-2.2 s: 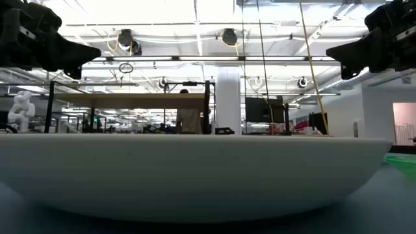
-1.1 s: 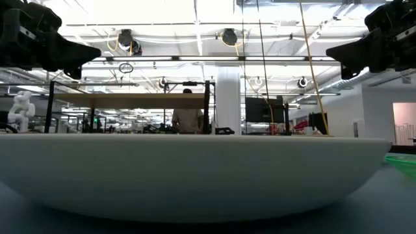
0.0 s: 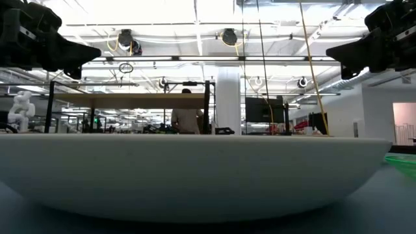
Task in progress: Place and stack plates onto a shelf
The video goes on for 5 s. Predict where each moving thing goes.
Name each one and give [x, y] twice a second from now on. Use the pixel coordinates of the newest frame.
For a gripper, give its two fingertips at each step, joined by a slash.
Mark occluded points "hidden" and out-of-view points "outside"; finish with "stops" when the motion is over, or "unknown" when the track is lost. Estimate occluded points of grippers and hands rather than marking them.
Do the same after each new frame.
robot's left gripper: [100, 52]/[100, 52] [100, 52]/[100, 52] [100, 52]/[100, 52] [100, 52]/[100, 52] [100, 52]/[100, 52] [100, 52]/[100, 52] [100, 52]/[100, 52] [100, 52]/[100, 52] [100, 52]/[100, 52] [99, 55]/[99, 55] [99, 38]/[99, 38]
robot's right gripper: [327, 62]/[327, 62] [327, 62]/[327, 62] [327, 62]/[327, 62] [327, 62]/[327, 62] [327, 62]/[327, 62] [327, 61]/[327, 61] [325, 50]/[325, 50] [323, 21]/[323, 21] outside outside [284, 3]/[284, 3]

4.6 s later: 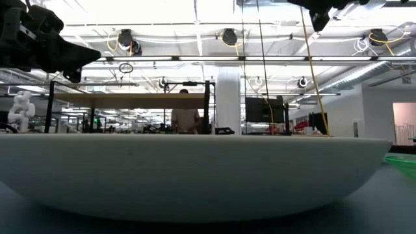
robot's left gripper: [99, 55]/[99, 55] [98, 25]/[98, 25] outside [121, 6]/[121, 6] [132, 26]/[132, 26] [136, 27]/[136, 27] [136, 27]/[136, 27] [136, 27]/[136, 27] [137, 23]/[137, 23] [138, 19]/[138, 19] [139, 17]/[139, 17]
robot's right gripper: outside [284, 3]/[284, 3] [286, 11]/[286, 11] [284, 28]/[284, 28] [307, 92]/[307, 92] [338, 108]/[338, 107] [337, 122]/[333, 118] [339, 131]/[336, 124] [337, 137]/[335, 127] [336, 144]/[334, 134] [335, 145]/[333, 135]

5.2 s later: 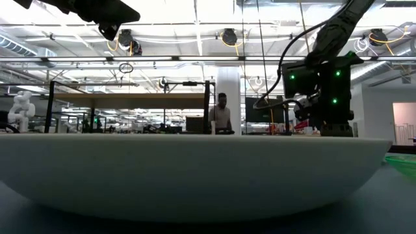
translucent pink plate: hidden hidden hidden hidden hidden [295, 89] [261, 49] [231, 29] [227, 19] [220, 34] [220, 43]
robot's left gripper: [139, 17]/[139, 17] [139, 17]/[139, 17] [139, 17]/[139, 17] [139, 18]/[139, 18] [139, 17]/[139, 17] [138, 21]/[138, 21] [138, 21]/[138, 20] [142, 3]/outside [165, 2]/outside [172, 14]/[160, 8] [175, 29]/[161, 28]
robot's right gripper: [335, 144]/[334, 136] [338, 148]/[338, 146] [338, 147]/[338, 147] [330, 134]/[330, 134] [319, 113]/[319, 113] [288, 69]/[288, 69] [255, 31]/[255, 31] [246, 9]/[246, 9] outside [256, 7]/[256, 7] [251, 19]/[251, 19]

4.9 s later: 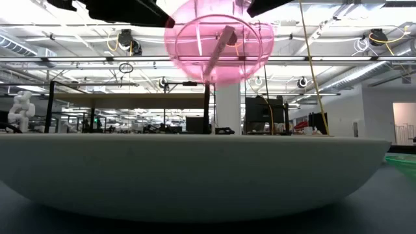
translucent pink plate: [219, 40] [222, 55] [221, 53] [220, 51] [219, 48] [218, 47] [218, 44] [216, 41] [206, 26] [183, 10] [160, 36]
robot's left gripper: [175, 25]/[161, 22] [174, 34]/[165, 34] [179, 44]/[170, 45] [181, 42]/[171, 45] [186, 40]/[177, 44] [183, 36]/[178, 38] [181, 36]/[180, 37] [179, 35]/[179, 36] [170, 5]/[170, 5] outside [157, 34]/[157, 34]
robot's right gripper: [253, 17]/[253, 17] [253, 26]/[253, 26] [253, 26]/[253, 26] [252, 25]/[252, 25] [249, 22]/[249, 22] [251, 20]/[251, 20] [249, 15]/[245, 17] outside/[228, 11] outside outside outside

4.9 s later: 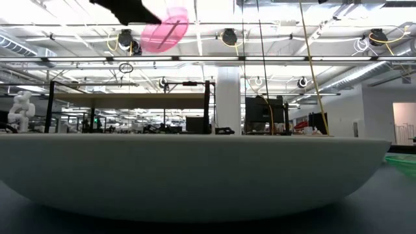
translucent pink plate: [165, 30] [140, 62] [118, 81] [103, 86] [96, 88] [92, 91] [89, 93] stops
robot's left gripper: [160, 24]/[160, 24] [139, 63]/[139, 63] [120, 77]/[120, 78] [108, 83]/[108, 83] [101, 85]/[101, 86] [102, 87]/[102, 88] [106, 85]/[108, 87] [120, 80]/[122, 81] [129, 72]/[131, 71] [132, 63]/[132, 62] [132, 62]/[131, 61]
robot's right gripper: outside outside outside outside outside outside outside outside [279, 3]/[275, 11] [257, 36]/[254, 42] [244, 69]/[239, 74]

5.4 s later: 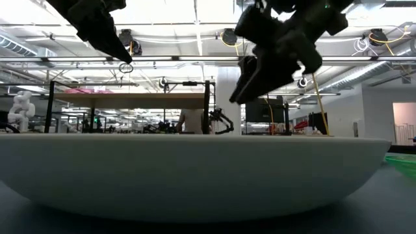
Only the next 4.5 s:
robot's left gripper: [132, 62]/[132, 60] [133, 60]/[133, 59] [133, 60]/[133, 59] [133, 60]/[133, 59] [133, 60]/[133, 59] [133, 60]/[133, 59] [136, 58]/[136, 56] [137, 57]/[137, 55] [139, 56]/[139, 54] [163, 70]/[162, 70]
robot's right gripper: [242, 104]/[234, 103] [245, 144]/[238, 139] [241, 156]/[234, 151] [236, 152]/[235, 152] [232, 150]/[231, 149] [235, 145]/[231, 142] [240, 145]/[236, 141] [243, 153]/[238, 149] [234, 146]/[234, 146] [235, 141]/[234, 140]

